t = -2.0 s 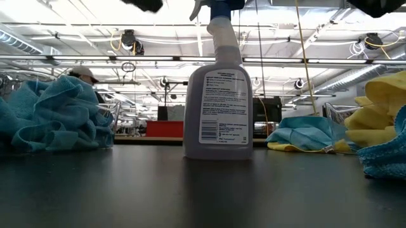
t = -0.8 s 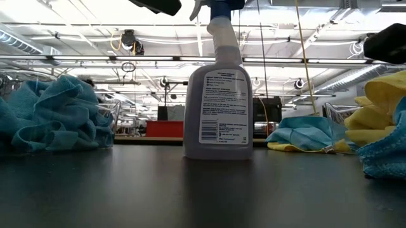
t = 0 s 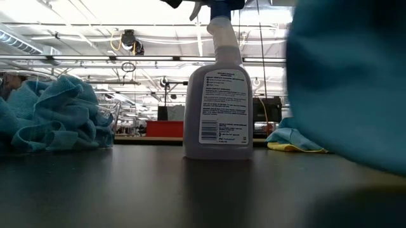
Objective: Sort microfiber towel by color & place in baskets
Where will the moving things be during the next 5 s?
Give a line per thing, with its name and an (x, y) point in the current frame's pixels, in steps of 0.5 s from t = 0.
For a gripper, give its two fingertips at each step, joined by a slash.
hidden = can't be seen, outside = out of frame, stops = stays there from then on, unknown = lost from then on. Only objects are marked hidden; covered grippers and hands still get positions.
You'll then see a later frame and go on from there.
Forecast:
blue microfiber towel: (355, 82) (349, 76) (327, 38) (284, 22) (289, 27) (315, 16) (298, 14) (301, 10) (272, 8) (243, 9) (209, 8)
robot's left gripper: outside outside outside (215, 1)/outside (214, 2)/outside outside outside outside outside outside outside

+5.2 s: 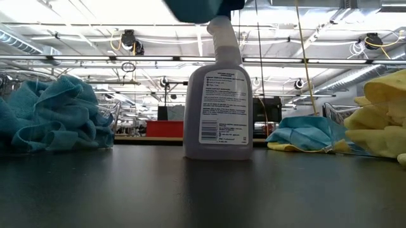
blue microfiber towel: (195, 8) (124, 24) (64, 39) (52, 72) (52, 89) (54, 94) (50, 90) (49, 87) (49, 87) (51, 89) (52, 93)
clear plastic basket with blue towels: (54, 114) (54, 114) (54, 114) (54, 114) (54, 114) (54, 114) (48, 114) (44, 114) stops
robot's left gripper: outside outside outside (65, 52)/(64, 52) (69, 104)/(69, 104) (69, 121)/(63, 123) (59, 102)/(44, 105) (69, 76)/(56, 77) (60, 78)/(59, 78) (63, 81)/(63, 81) (58, 106)/(58, 106)

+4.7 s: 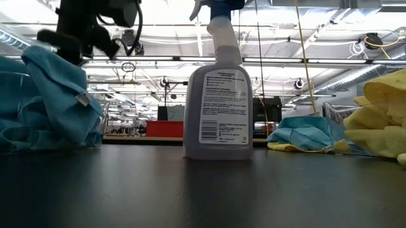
blue microfiber towel: (52, 90) (52, 95) (53, 97) (55, 97) (57, 96) (60, 100) (59, 95) (63, 85) (70, 75) (69, 61) (63, 46)
robot's left gripper: (64, 89)/(63, 89) (56, 114)/(54, 115) (69, 122)/(65, 126) (75, 115)/(70, 118) (72, 114)/(66, 117) (79, 93)/(74, 95) (78, 72)/(72, 72) (79, 66)/(79, 66) (90, 42)/(90, 42) (77, 26)/(77, 26) (68, 14)/(68, 14)
robot's right gripper: outside outside outside (65, 38)/(81, 32) (66, 53)/(84, 49) (56, 45)/(76, 40) (62, 46)/(81, 41) (61, 47)/(81, 41) (70, 34)/(89, 28) outside (108, 4)/(119, 2)

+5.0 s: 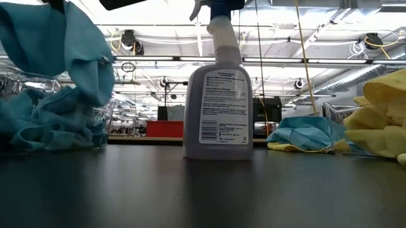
blue microfiber towel: (63, 46) (48, 42) (39, 67) (42, 84) (37, 100) (38, 97) stops
robot's left gripper: (68, 14)/(68, 14) outside (57, 36)/(57, 36) (62, 70)/(62, 69) (39, 113)/(38, 113) (45, 96)/(33, 92) (54, 51)/(41, 38) outside outside outside outside
robot's right gripper: (108, 4)/(119, 2) (108, 4)/(119, 2) (112, 10)/(122, 7) (113, 12)/(123, 9) (113, 11)/(123, 9) (114, 12)/(124, 10) (116, 14)/(125, 11) (118, 16)/(127, 13) stops

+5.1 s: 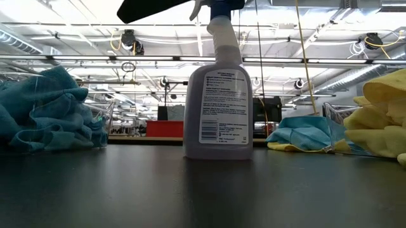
blue microfiber towel: (38, 95) (38, 95) (38, 95) (38, 95) (38, 95) (38, 95) (38, 95) (38, 95) (39, 100) (39, 105) (39, 110)
blue microfiber towel: hidden (54, 70) (40, 48) (42, 42) (50, 40) (56, 41) (35, 44) (35, 52) (35, 65) (35, 79) (35, 92)
teal terry towel: hidden (14, 79) (34, 119) (38, 129) stops
robot's left gripper: outside outside outside outside outside outside outside (59, 20)/(59, 20) (56, 73)/(55, 73) (53, 106)/(51, 106) (45, 131)/(42, 131)
robot's right gripper: (123, 18)/(130, 15) (131, 26)/(137, 21) (133, 27)/(138, 23) (132, 27)/(138, 22) (132, 28)/(138, 23) (135, 35)/(140, 30) (136, 36)/(141, 31) (129, 29)/(136, 25) (127, 26)/(134, 23) stops

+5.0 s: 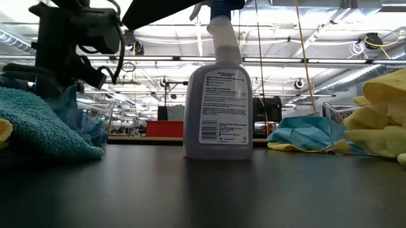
blue microfiber towel: (35, 92) (35, 88) (37, 79) stops
teal terry towel: (38, 129) (38, 129) (38, 129) (38, 129) (38, 129) (38, 129) (38, 129) (38, 129) (39, 130) (41, 133) (44, 135)
robot's left gripper: (45, 131)/(42, 131) (52, 119)/(46, 119) (69, 67)/(64, 63) (97, 19)/(93, 10) outside outside outside outside outside outside outside
robot's right gripper: (127, 25)/(134, 23) (129, 25)/(136, 24) (130, 26)/(136, 24) outside/(113, 6) outside outside outside outside outside outside outside

